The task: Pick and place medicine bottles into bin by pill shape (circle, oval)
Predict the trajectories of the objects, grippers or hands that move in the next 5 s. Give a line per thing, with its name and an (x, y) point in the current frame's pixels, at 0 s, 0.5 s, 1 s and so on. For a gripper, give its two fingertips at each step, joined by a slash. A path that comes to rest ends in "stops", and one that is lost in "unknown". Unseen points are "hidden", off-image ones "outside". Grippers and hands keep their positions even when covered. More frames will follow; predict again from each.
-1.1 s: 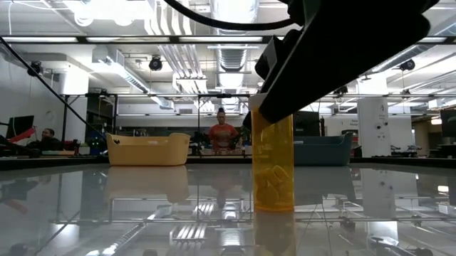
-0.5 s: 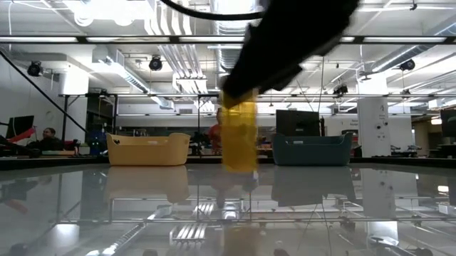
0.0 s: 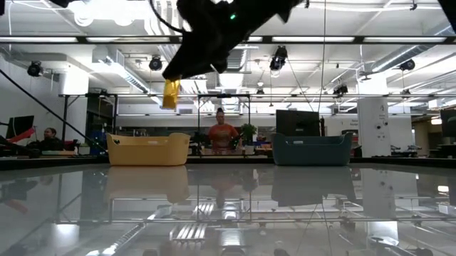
robot's left gripper: outside outside outside outside outside outside outside (190, 5)/outside (158, 11)/(155, 6) (126, 32)/(123, 27) (115, 33)/(111, 27)
robot's right gripper: (167, 80)/(171, 82) (175, 80)/(180, 82) (175, 115)/(181, 117) (173, 113)/(183, 117) (160, 100)/(170, 104) (205, 23)/(206, 31) (286, 31)/(281, 38) (311, 33)/(308, 35) (341, 30)/(339, 32) (345, 55)/(343, 56) (347, 49)/(345, 50)

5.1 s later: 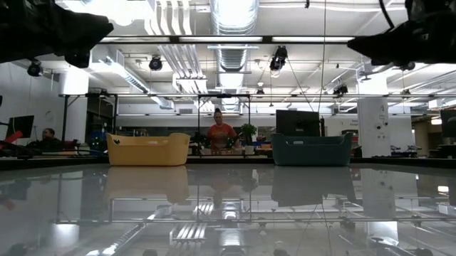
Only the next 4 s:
robot's right gripper: (350, 47)/(348, 48) (355, 39)/(354, 41) (353, 45)/(352, 47) (362, 74)/(360, 75) (369, 73)/(366, 75) stops

